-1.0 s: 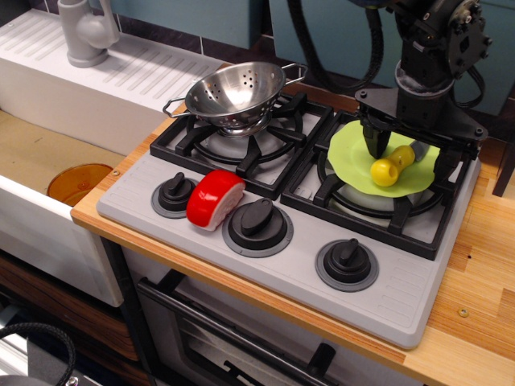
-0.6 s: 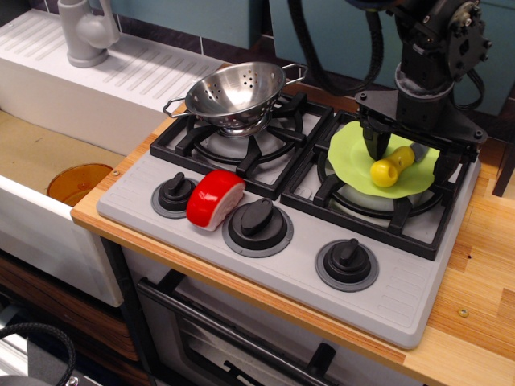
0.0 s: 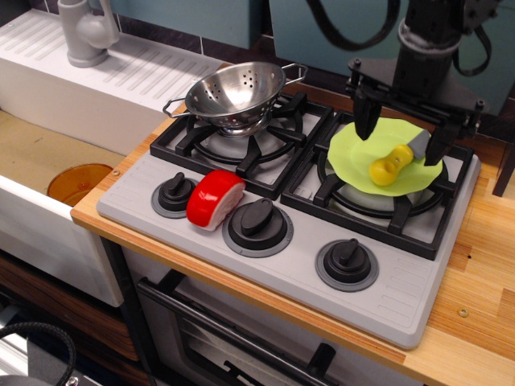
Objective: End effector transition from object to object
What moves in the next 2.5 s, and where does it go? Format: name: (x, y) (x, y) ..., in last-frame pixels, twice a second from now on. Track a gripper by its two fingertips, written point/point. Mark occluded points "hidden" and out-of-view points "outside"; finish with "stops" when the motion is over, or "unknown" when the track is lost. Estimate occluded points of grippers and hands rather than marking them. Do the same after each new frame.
black robot gripper: (363, 138)/(430, 164) (338, 115)/(405, 144) (271, 105)/(335, 138) (230, 130)/(289, 165) (192, 158)/(248, 192) (194, 165)/(247, 199)

